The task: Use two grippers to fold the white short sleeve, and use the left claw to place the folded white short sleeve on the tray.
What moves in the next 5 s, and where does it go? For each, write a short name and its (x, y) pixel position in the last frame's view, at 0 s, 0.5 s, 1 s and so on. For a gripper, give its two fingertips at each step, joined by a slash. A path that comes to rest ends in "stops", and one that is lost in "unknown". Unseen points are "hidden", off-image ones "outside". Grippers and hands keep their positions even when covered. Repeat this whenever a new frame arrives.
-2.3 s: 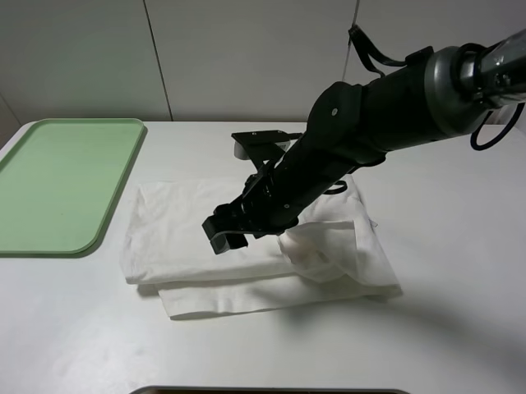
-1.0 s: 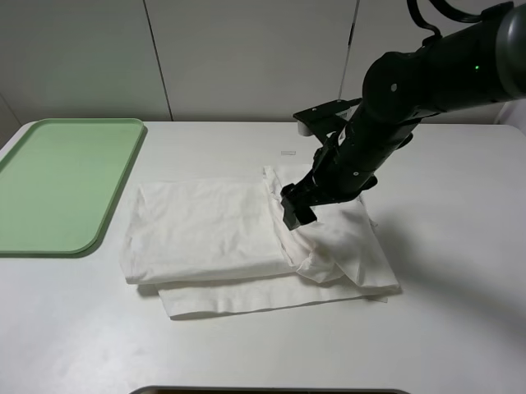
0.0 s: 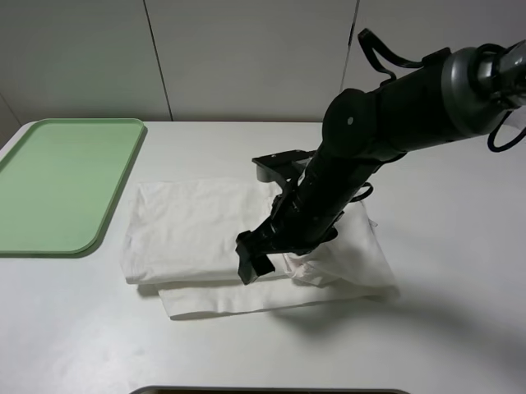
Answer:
right gripper: (247, 283)/(270, 271) (215, 298)/(241, 284) (283, 247)/(323, 248) outside outside outside outside outside outside outside outside

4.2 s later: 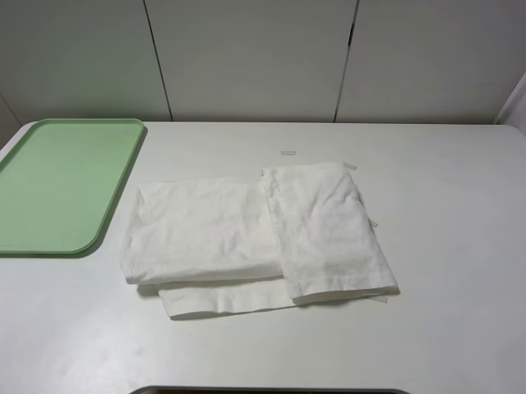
white short-sleeve shirt: (255, 240) (255, 240) (255, 240) (255, 240) (255, 240) (255, 240) (255, 240) (268, 243) (210, 252) (184, 257) (206, 256)
left gripper: outside outside outside (112, 179)/(60, 193) (140, 215)/(90, 229) (165, 242)/(118, 257) (181, 234)/(133, 249) (179, 255)/(172, 259) (116, 238)/(111, 242) (98, 217)/(93, 222) (150, 217)/(146, 222)

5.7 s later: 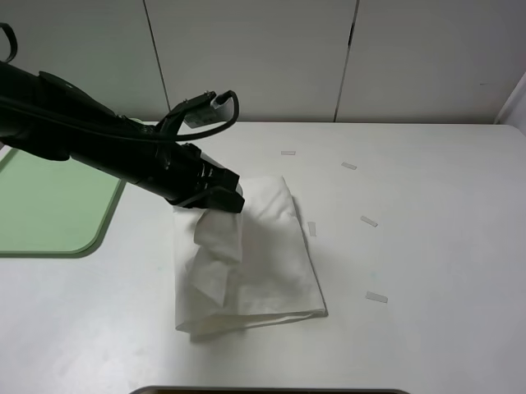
white short-sleeve shirt: (245, 254) (254, 247) (256, 243) (256, 243) (256, 243) (256, 243) (256, 243) (256, 243) (256, 243) (254, 241) (239, 234)
left gripper: (242, 205)/(238, 210) (279, 202)/(274, 207) (345, 188)/(314, 193) (332, 163)/(298, 170) (265, 110)/(230, 123) (189, 91)/(156, 107) (158, 159)/(126, 169) (162, 219)/(128, 226) (208, 218)/(175, 228) (231, 220)/(203, 232) (215, 212)/(206, 218)

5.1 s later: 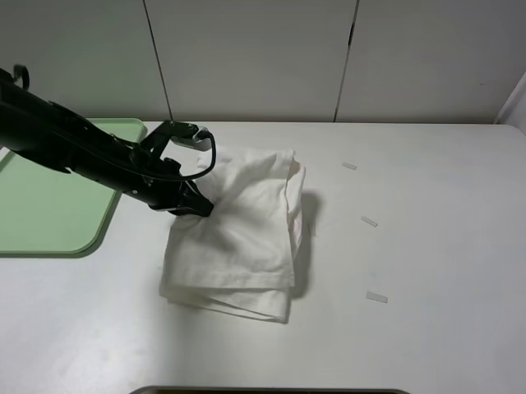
white short-sleeve shirt: (236, 232) (159, 200) (101, 183) (53, 169) (46, 171) (42, 176) stops
left gripper: (211, 210)/(207, 215) (140, 185)/(135, 191) (86, 170)/(81, 175) (41, 155)/(33, 160) (43, 139)/(21, 142) (54, 91)/(29, 101) (30, 36)/(3, 45) outside outside outside outside

